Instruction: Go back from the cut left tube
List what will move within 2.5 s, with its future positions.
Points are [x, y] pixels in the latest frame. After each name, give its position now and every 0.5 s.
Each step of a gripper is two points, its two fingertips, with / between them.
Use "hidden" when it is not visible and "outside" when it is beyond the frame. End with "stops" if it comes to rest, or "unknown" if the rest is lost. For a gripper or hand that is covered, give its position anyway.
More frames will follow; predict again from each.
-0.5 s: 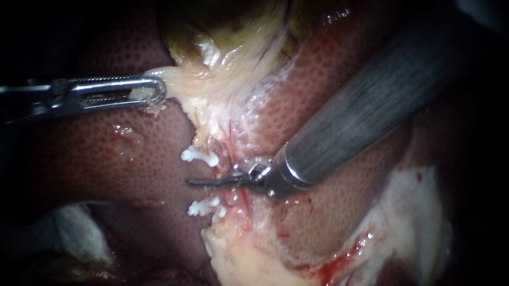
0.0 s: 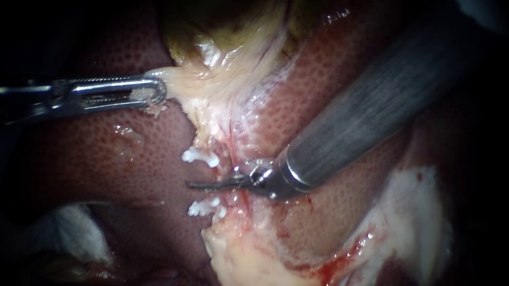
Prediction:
green gallbladder with pale neck: [225, 46] [225, 46] [225, 46] [227, 47] [237, 48] [243, 48]
left forceps gripper: [163, 84]/[165, 93] [163, 84]/[165, 93] [163, 84]/[165, 93] [168, 87]/[170, 95] [196, 98]/[197, 107] [227, 103]/[228, 112]
right scissors gripper: [187, 183]/[188, 186] [189, 183]/[188, 208] [247, 180]/[251, 212] [305, 150]/[310, 187] [311, 145]/[315, 184] [310, 145]/[314, 184]

